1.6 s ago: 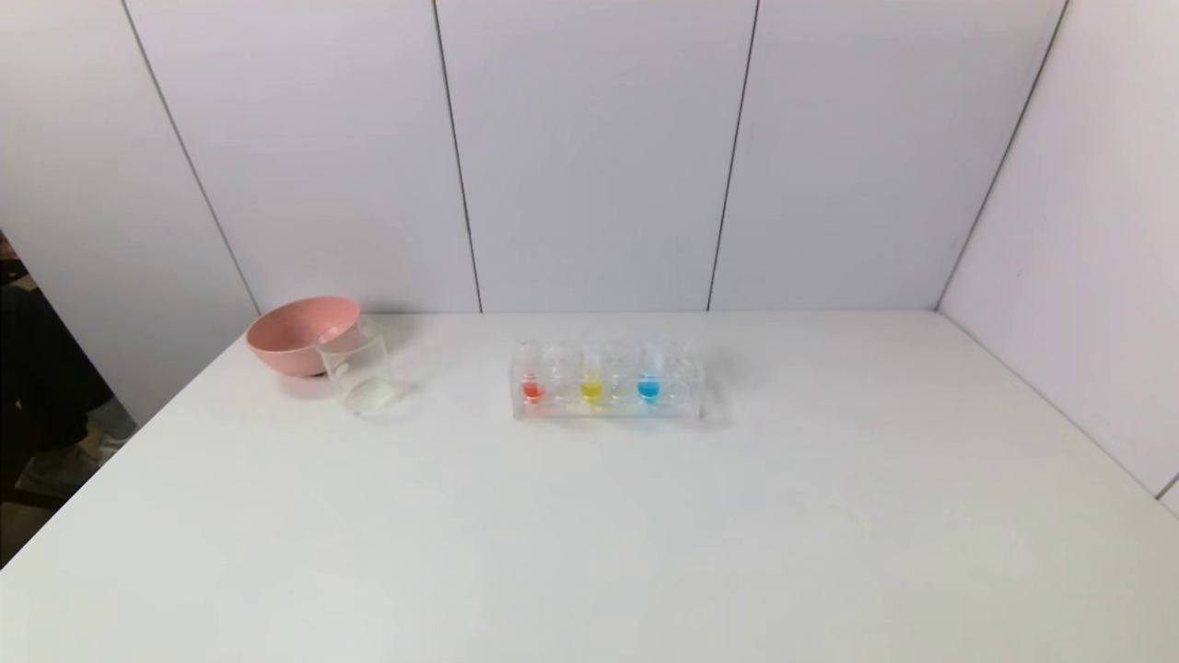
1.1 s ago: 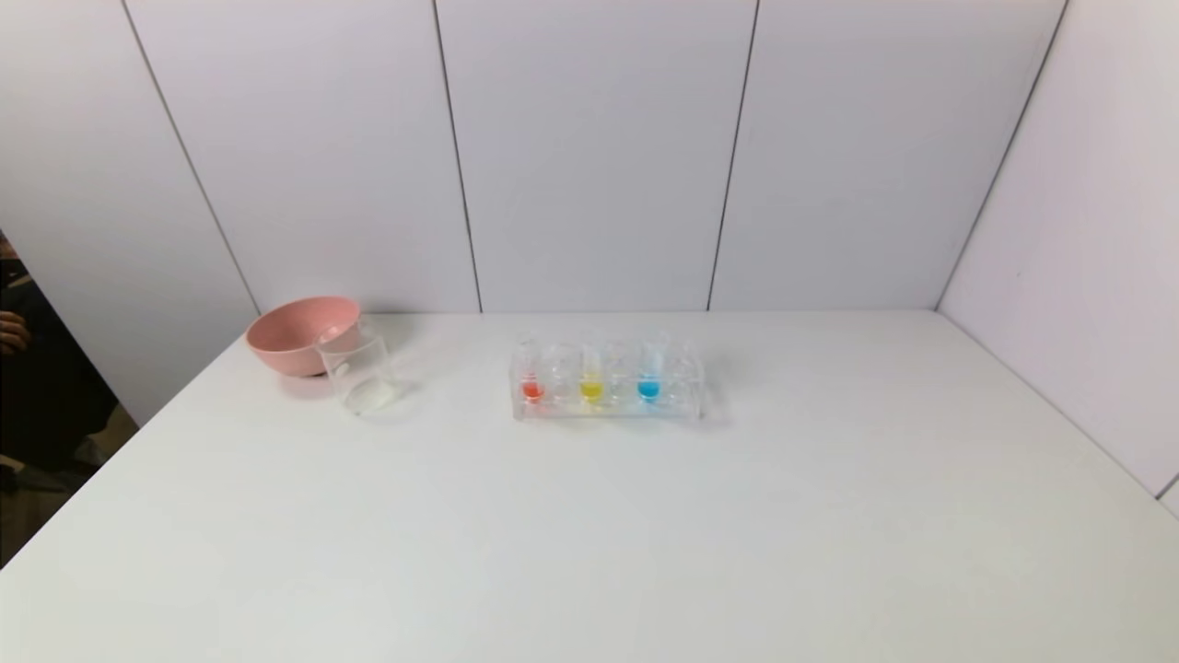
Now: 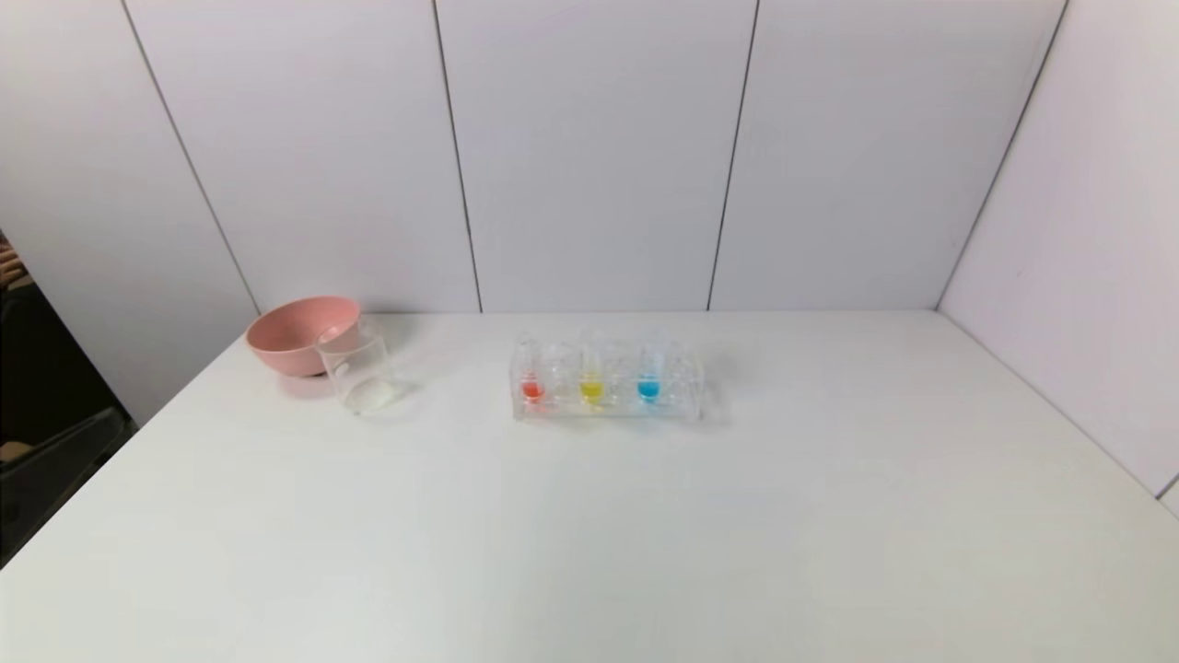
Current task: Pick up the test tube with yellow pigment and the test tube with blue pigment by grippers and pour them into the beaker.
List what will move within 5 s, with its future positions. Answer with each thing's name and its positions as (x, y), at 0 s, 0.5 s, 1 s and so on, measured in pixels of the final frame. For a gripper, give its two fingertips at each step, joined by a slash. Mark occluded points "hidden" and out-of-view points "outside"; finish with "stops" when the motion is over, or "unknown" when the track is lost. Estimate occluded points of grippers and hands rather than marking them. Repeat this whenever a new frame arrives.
robot's left gripper: outside/(113, 423) (253, 313)/(354, 305) (420, 324)/(516, 317) (497, 358)/(590, 355) (537, 363)/(624, 362) (537, 359)/(616, 356) (544, 357)/(620, 356) (549, 351)/(624, 351) (544, 339)/(616, 337) (540, 336)/(607, 334) (549, 342)/(594, 340)

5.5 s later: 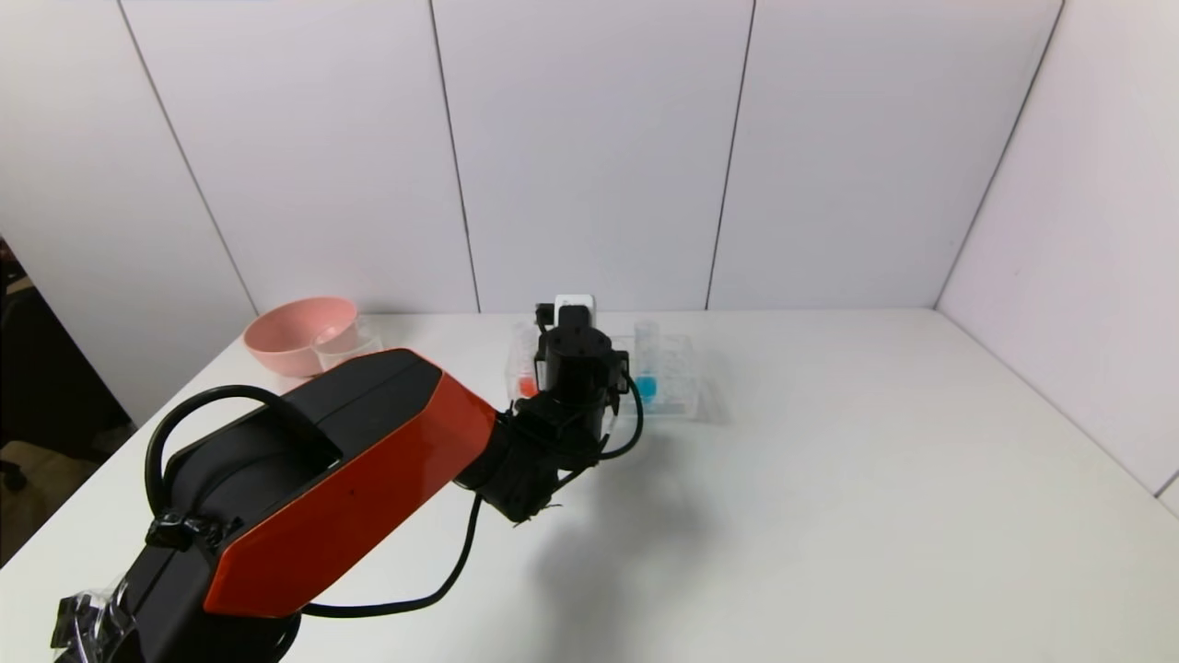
test tube with yellow pigment: hidden hidden hidden hidden hidden hidden (494, 245) (383, 241) (284, 249) (233, 255) (194, 261)
robot's left gripper: (565, 344)/(584, 343) (567, 340)/(587, 340) (563, 318)/(584, 318) (567, 289)/(589, 289) (561, 270)/(585, 271) (547, 243)/(572, 243) (483, 222)/(508, 222) (379, 219)/(404, 218) (289, 230)/(314, 228) (216, 238)/(241, 235) (197, 245)/(221, 243)

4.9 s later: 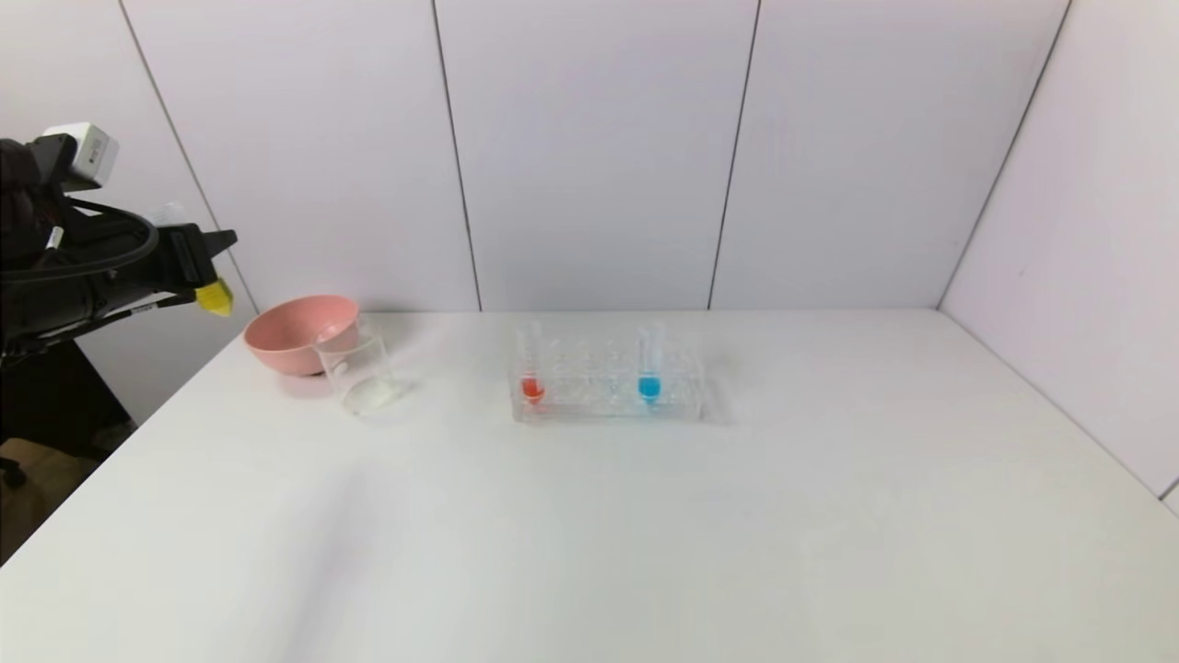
test tube with yellow pigment: (195, 260) (190, 265) (184, 270) (179, 274) (191, 266) (193, 266) (197, 258) (215, 267) (232, 280) (241, 283) (251, 286)
robot's left gripper: (201, 243)/(225, 240) (191, 247)/(215, 245) (197, 255)/(220, 254) (193, 256)/(217, 257) (219, 247)/(238, 252) (219, 255)/(236, 263) (227, 243)/(242, 254) (253, 264)/(262, 279) (266, 271)/(274, 288) (270, 275)/(276, 293) (277, 277)/(281, 296)

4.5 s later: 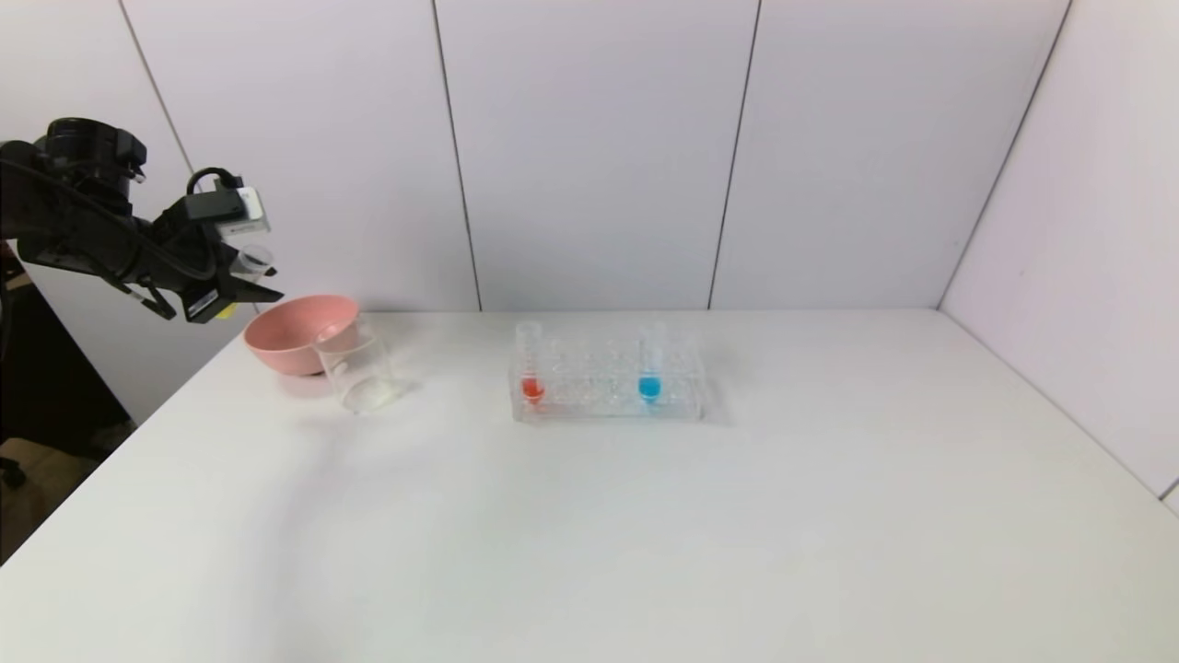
test tube with yellow pigment: (241, 284) (251, 287) (260, 290) (264, 294) (267, 300) (254, 311) (253, 315) (252, 318) stops
robot's left gripper: (269, 275)/(275, 293) (278, 277)/(282, 296) (297, 284)/(299, 304) (303, 287)/(303, 307) (301, 301)/(300, 321) (292, 311)/(290, 331) (288, 318)/(286, 337) (278, 322)/(276, 342) stops

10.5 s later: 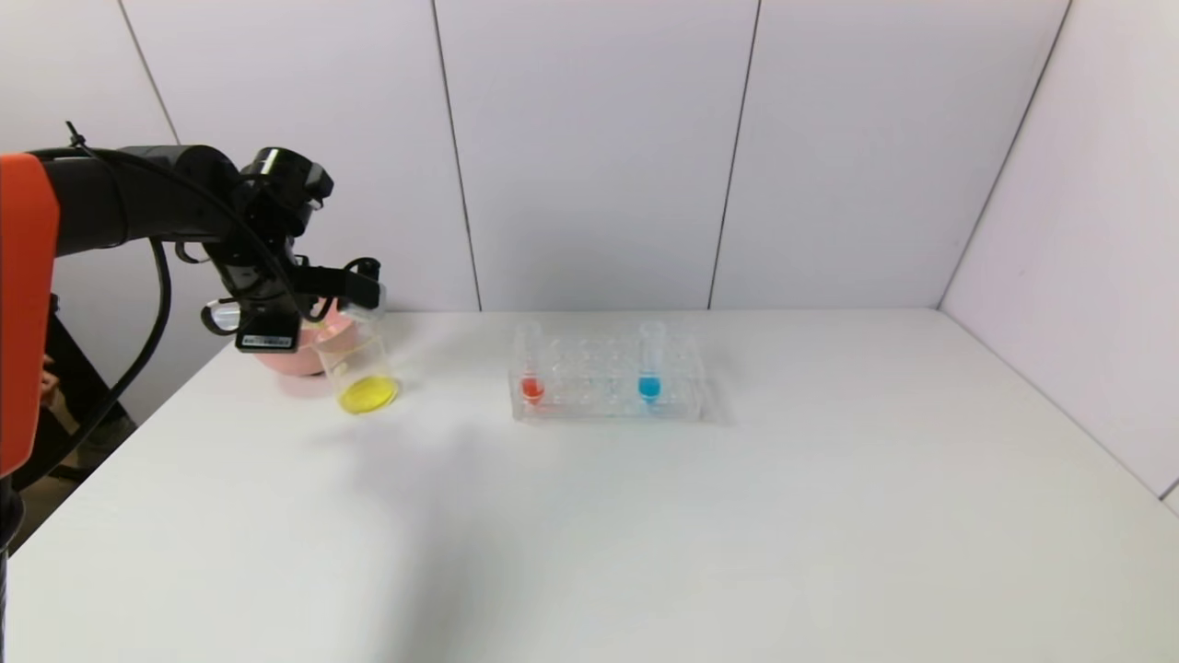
test tube with yellow pigment: (280, 322) (276, 319) (276, 319) (261, 289) (266, 244) (293, 236) (303, 269) (302, 295) (299, 316) (297, 337) hidden
robot's left gripper: (291, 317)/(288, 338) (288, 316)/(286, 336) (289, 315)/(287, 336) (274, 295)/(282, 313) (285, 227)/(301, 237) (308, 210)/(324, 215) (320, 258)/(335, 262) (307, 262)/(338, 268) (276, 203)/(334, 211) (274, 106)/(349, 108) (306, 247)/(400, 263)

